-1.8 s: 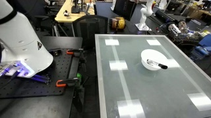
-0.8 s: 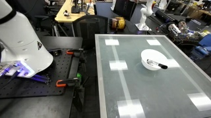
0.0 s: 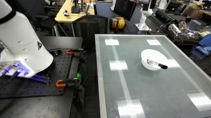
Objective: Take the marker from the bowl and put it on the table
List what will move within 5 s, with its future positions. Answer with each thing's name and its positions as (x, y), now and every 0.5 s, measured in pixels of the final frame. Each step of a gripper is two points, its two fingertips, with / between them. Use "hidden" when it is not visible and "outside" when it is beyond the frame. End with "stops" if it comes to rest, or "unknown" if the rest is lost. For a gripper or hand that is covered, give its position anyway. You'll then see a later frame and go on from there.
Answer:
gripper: (146, 10)/(152, 8) (146, 20)/(156, 18) (142, 34)/(153, 32) (140, 40)/(151, 39) (140, 40)/(151, 39) (141, 43)/(154, 42) (143, 48)/(157, 47) (147, 52)/(161, 51) (150, 55)/(161, 55) (150, 57)/(160, 57) (149, 60)/(160, 59)

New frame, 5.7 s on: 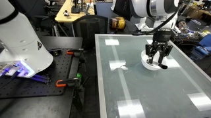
black and white marker: (157, 64) (157, 64) (159, 62) (161, 55) (162, 48) (157, 48) (155, 48) (155, 52) (156, 59) (157, 65) (156, 71)
gripper: (151, 63)/(159, 62) (155, 63)/(157, 63) (155, 62)/(158, 62) (158, 55)/(161, 55) (158, 47)/(161, 47) (154, 47)/(156, 46) (151, 49)/(152, 48) (157, 54)/(159, 52) (169, 67)/(169, 64) (158, 66)/(157, 63) (162, 75)/(161, 72)

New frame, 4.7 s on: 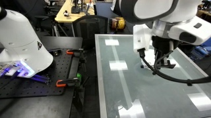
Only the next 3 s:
black and white marker: (158, 67) (155, 73) (153, 78) (150, 83) (149, 83) (149, 84) (150, 86)
gripper: (158, 68)/(157, 65) (162, 78)/(161, 74) (156, 83)/(156, 79) (152, 86)/(151, 82) (159, 92)/(156, 78) (178, 92)/(170, 72) (189, 86)/(178, 66)

